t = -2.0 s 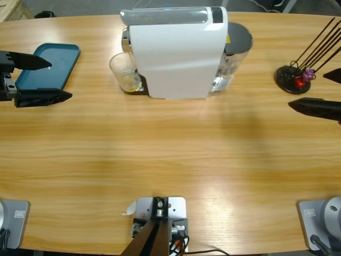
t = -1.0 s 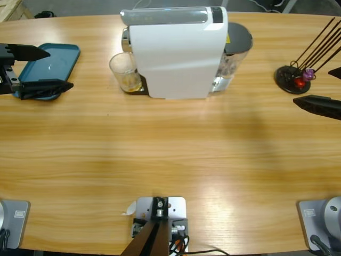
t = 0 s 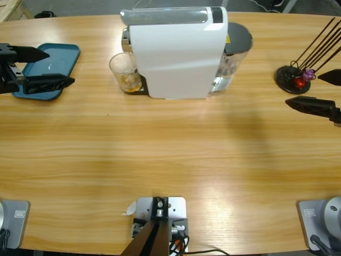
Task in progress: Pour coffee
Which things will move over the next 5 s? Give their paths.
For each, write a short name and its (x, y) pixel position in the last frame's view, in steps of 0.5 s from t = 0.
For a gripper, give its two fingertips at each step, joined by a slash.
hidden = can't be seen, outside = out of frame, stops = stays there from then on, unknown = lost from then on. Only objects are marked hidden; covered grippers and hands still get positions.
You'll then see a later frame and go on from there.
robot's left gripper: (31, 49)/(55, 75) (33, 50)/(56, 76) (38, 53)/(60, 81) (38, 52)/(61, 79) stops

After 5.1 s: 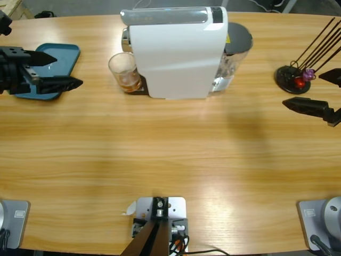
clear glass cup: (126, 72) (126, 72) (126, 72) (126, 72) (125, 71) (125, 71) (119, 70) (100, 67) (74, 63) (48, 59) (44, 59)
robot's left gripper: (42, 53)/(66, 76) (81, 64)/(98, 91) (96, 50)/(113, 74) (111, 48)/(127, 70) (115, 51)/(126, 67) (121, 59)/(121, 59) (118, 60)/(118, 60) (64, 21)/(64, 21) (16, 36)/(16, 36) (31, 47)/(31, 47) (22, 51)/(48, 52)
robot's right gripper: (293, 103)/(329, 77) (292, 104)/(328, 78) (292, 104)/(328, 78) (290, 102)/(326, 75) (287, 101)/(323, 74) (287, 101)/(323, 74) (280, 102)/(315, 76) (282, 101)/(317, 75) (282, 100)/(317, 74) (279, 101)/(314, 76) (276, 103)/(310, 78)

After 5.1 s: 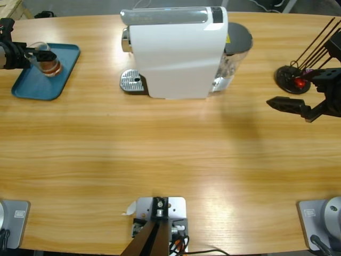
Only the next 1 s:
robot's left gripper: (23, 53)/(49, 54) outside/(17, 51) outside
robot's right gripper: (276, 103)/(310, 78) (279, 101)/(313, 76) (301, 105)/(340, 80)

